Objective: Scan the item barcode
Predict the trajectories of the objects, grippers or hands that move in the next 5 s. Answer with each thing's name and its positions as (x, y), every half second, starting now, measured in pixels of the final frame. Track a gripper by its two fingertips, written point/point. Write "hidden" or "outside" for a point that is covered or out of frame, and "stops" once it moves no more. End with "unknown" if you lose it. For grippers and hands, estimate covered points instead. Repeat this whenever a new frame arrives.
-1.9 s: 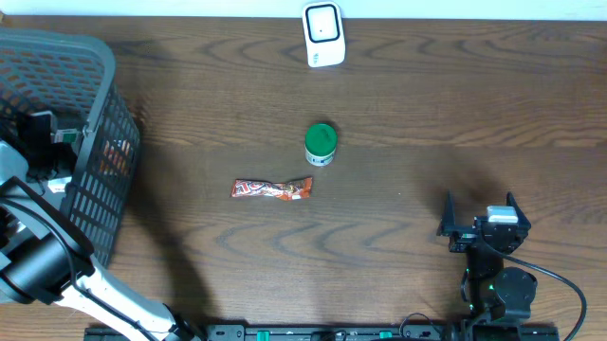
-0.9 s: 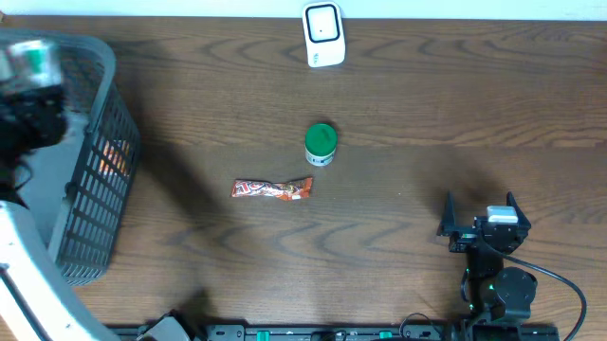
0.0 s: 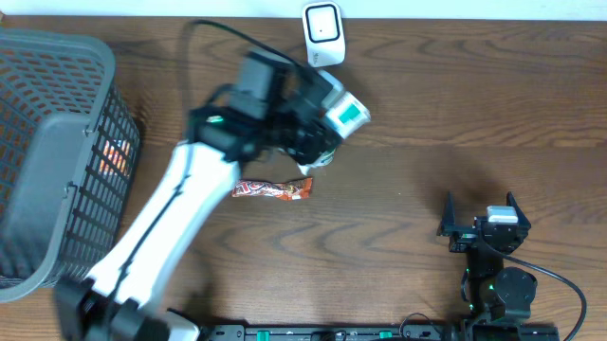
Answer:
white and green box: (334, 133) (353, 185) (358, 200) stops
small orange packet: (115, 157) (115, 157) hidden hidden (115, 157) (115, 157) (114, 160) (113, 165) (90, 183) (76, 193) (77, 194)
robot's left gripper: (322, 125)/(338, 139) (354, 180)/(365, 196) (353, 172)/(371, 207) (179, 64)/(242, 86) outside/(27, 99) (63, 155)/(90, 118) (84, 168)/(114, 137) (111, 161)/(119, 155) (61, 208)/(76, 184) (55, 222)/(73, 185) (34, 206)/(55, 166)

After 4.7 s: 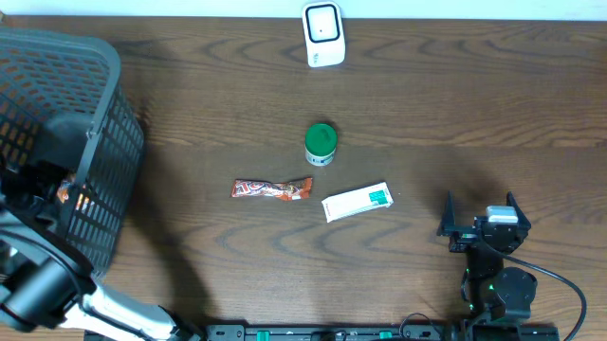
small orange packet: (76, 192) (78, 196) (78, 196) (78, 197) (59, 157) (35, 106) (122, 87) (278, 148) (357, 213) (377, 221) (373, 208)
robot's left gripper: (49, 219)/(67, 180) (57, 202)/(85, 167) (56, 212)/(89, 178) (66, 218)/(99, 185) (70, 207)/(90, 190) (10, 174)/(26, 157) (123, 96)/(142, 90) (276, 153)/(292, 168) (344, 206)/(354, 223) (368, 217)/(376, 233) (359, 195)/(367, 212)

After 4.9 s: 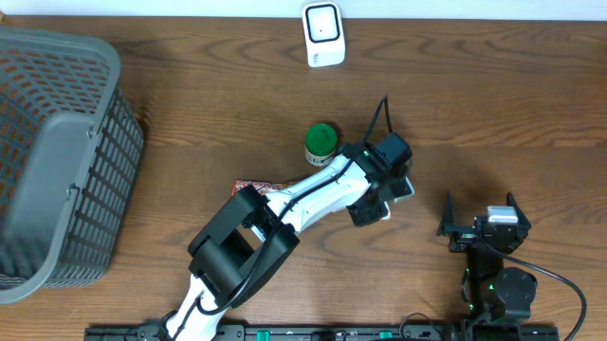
small orange packet: (373, 208) hidden (363, 193) stops
robot's left gripper: (362, 204)/(370, 220) (350, 177)/(366, 208) (370, 176)/(372, 179) (366, 177)/(368, 178) (361, 192)/(363, 193) (370, 184)/(371, 185) (371, 168)/(373, 169) (228, 32)/(230, 32) (44, 31)/(48, 31) outside outside/(43, 222)
robot's right gripper: (449, 192)/(505, 193) (449, 192)/(505, 193) (449, 192)/(505, 193) (449, 192)/(505, 193) (449, 192)/(505, 193) (449, 192)/(505, 193) (449, 192)/(505, 193) (449, 192)/(505, 193) (449, 192)/(505, 193) (450, 193)/(506, 193) (435, 192)/(477, 196)

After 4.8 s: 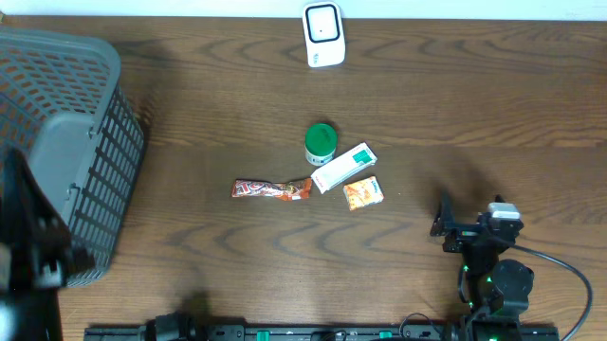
small orange packet: (363, 193) (363, 193) (363, 193) (363, 193) (363, 193) (363, 193) (363, 193) (366, 193) (347, 203) (322, 209) (316, 206)
robot's left gripper: outside/(12, 149) outside/(69, 307) outside/(85, 262) (2, 269)/(100, 257) (32, 258)/(119, 250) (31, 259)/(119, 250) (31, 259)/(119, 250) (31, 259)/(119, 250) (41, 245)/(124, 238) (73, 223)/(143, 217) (98, 225)/(159, 221)
robot's right gripper: (443, 193)/(493, 195) (409, 211)/(443, 208) (408, 202)/(452, 199) (329, 203)/(369, 182) (343, 191)/(386, 177) (345, 195)/(386, 182) (345, 200)/(384, 188) (349, 195)/(376, 187) (321, 214)/(345, 215) (305, 200)/(323, 214) (300, 192)/(317, 211)

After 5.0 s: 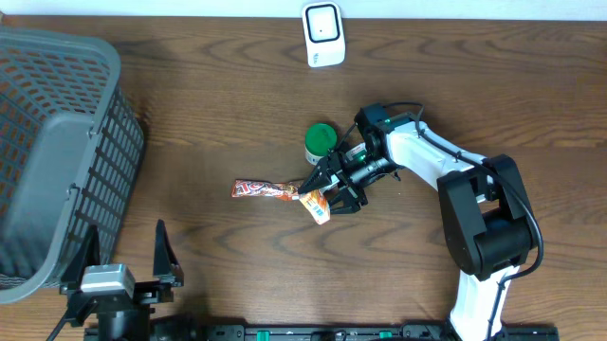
small orange packet: (316, 206) (315, 201) (308, 173) (327, 102) (341, 41) (331, 20) (321, 10) (321, 16) (321, 17) hidden hidden
robot's left gripper: (98, 225)/(159, 221) (105, 229)/(164, 224) (123, 244)/(177, 240) (127, 248)/(179, 244) stops
robot's right gripper: (300, 192)/(317, 211) (300, 192)/(313, 209) (294, 164)/(305, 176) (303, 100)/(326, 96) (324, 33)/(353, 30) (313, 3)/(339, 1) (308, 5)/(332, 4) (311, 14)/(335, 13) outside (467, 54)/(493, 57) (577, 143)/(603, 158)

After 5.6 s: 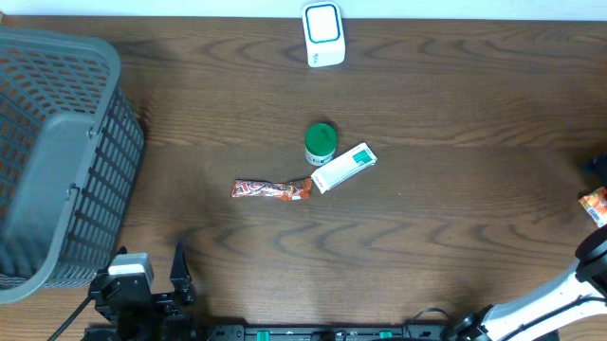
robot's right gripper: (594, 172)/outside (509, 81)/(543, 110) (377, 112)/(419, 117) (335, 152)/(377, 145) (315, 130)/(354, 141) (295, 133)/(335, 152) (297, 131)/(334, 153) (300, 136)/(326, 154) (308, 136)/(337, 138) (310, 128)/(353, 129) (310, 126)/(348, 144)

